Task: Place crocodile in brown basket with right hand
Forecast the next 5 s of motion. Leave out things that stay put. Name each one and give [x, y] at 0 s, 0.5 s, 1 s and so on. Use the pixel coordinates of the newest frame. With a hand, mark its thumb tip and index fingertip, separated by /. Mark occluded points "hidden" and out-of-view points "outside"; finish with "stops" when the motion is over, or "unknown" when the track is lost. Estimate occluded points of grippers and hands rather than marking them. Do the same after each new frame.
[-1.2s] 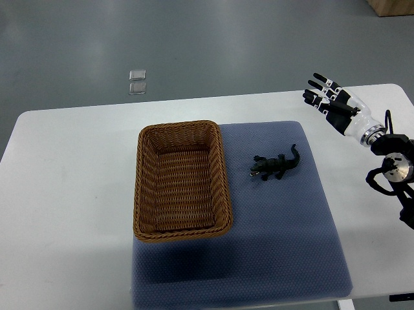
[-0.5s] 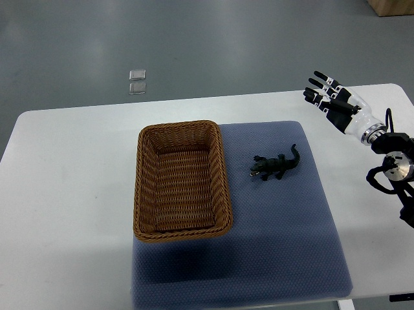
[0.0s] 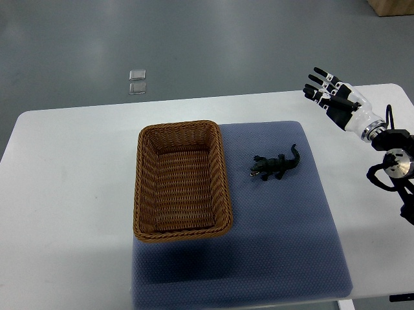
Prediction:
dark green toy crocodile: [276, 165] [276, 165] [276, 165] [276, 165] [276, 165] [276, 165] [276, 165] [276, 165] [275, 165] [274, 158] [274, 150]
right five-fingered robot hand: [315, 96]/[315, 69] [318, 94]/[312, 63] [298, 128]/[276, 93] [283, 157]/[247, 121] [287, 173]/[245, 146] [286, 179]/[246, 153] [286, 182]/[246, 159] [286, 181]/[249, 161] [286, 179]/[250, 165] [284, 173]/[250, 159] [282, 164]/[250, 149]

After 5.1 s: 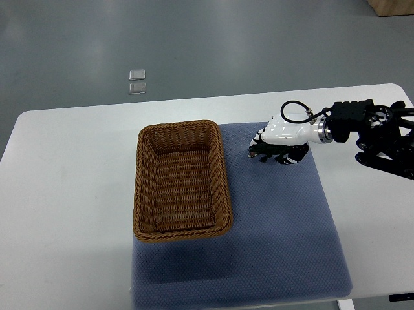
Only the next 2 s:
dark green toy crocodile: [274, 148] [232, 125] [197, 161] [182, 183] [181, 188]
right five-fingered robot hand: [281, 162]/[250, 147] [242, 138]/[211, 121] [211, 172]/[172, 156] [200, 170]/[155, 144] [217, 122]/[196, 80]

